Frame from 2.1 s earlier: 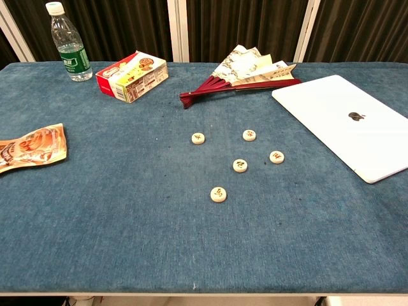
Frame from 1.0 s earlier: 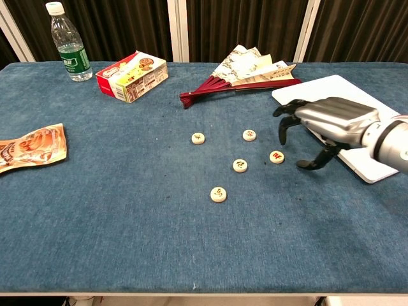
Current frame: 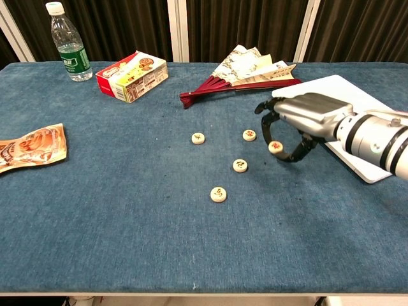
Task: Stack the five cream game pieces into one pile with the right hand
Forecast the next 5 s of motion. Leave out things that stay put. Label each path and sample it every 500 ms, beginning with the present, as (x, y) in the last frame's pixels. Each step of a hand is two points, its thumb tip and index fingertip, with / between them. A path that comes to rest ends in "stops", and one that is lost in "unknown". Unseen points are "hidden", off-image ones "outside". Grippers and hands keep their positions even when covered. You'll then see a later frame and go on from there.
cream game piece with red character: (275, 147) (262, 129) (253, 129) (250, 130) (249, 131) (249, 131) hidden (249, 131) stops
cream game piece with dark character: (240, 166) (240, 166) (240, 166) (240, 166) (240, 166) (240, 166) (240, 164) (239, 157) (254, 116) (252, 124) (251, 125)
silver robot hand with black fingers: (277, 155)/(270, 143) (262, 137)/(256, 126) (253, 135)/(247, 125) (252, 136)/(244, 124) (253, 147)/(239, 132) (252, 170)/(235, 152) (244, 173)/(234, 160) (242, 164)/(235, 152) (256, 121)/(251, 110) (254, 129)/(249, 118) (252, 129)/(246, 118)

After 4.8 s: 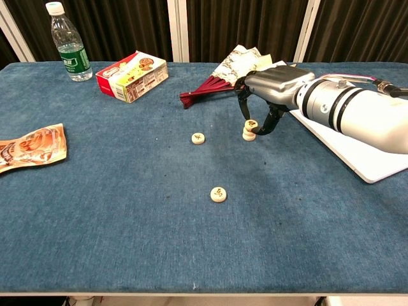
cream game piece with dark character: (218, 194) (218, 194) (218, 194) (218, 194) (219, 194) (245, 141) (258, 113) (254, 120) (251, 122) stops
silver robot hand with black fingers: (252, 130)/(248, 119) (252, 128)/(244, 117) (243, 166)/(224, 147) (229, 201)/(210, 185) (222, 202)/(213, 189) (246, 148)/(240, 136) (259, 120)/(254, 108) (255, 126)/(250, 114) (253, 128)/(245, 115) (238, 135)/(227, 120) (218, 142)/(205, 127)

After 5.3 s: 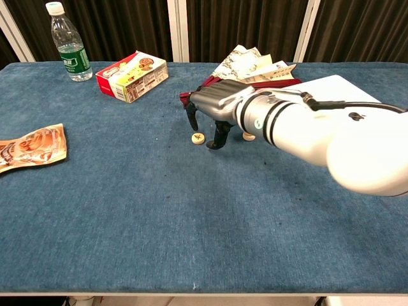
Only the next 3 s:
cream game piece with dark character: (198, 138) (198, 139) (216, 118) (242, 113) (250, 116) stops
silver robot hand with black fingers: (208, 145)/(196, 129) (200, 147)/(193, 136) (217, 126)/(210, 113) (243, 121)/(236, 109) (251, 123)/(244, 112) (261, 111)/(250, 92) (279, 91)/(260, 61)

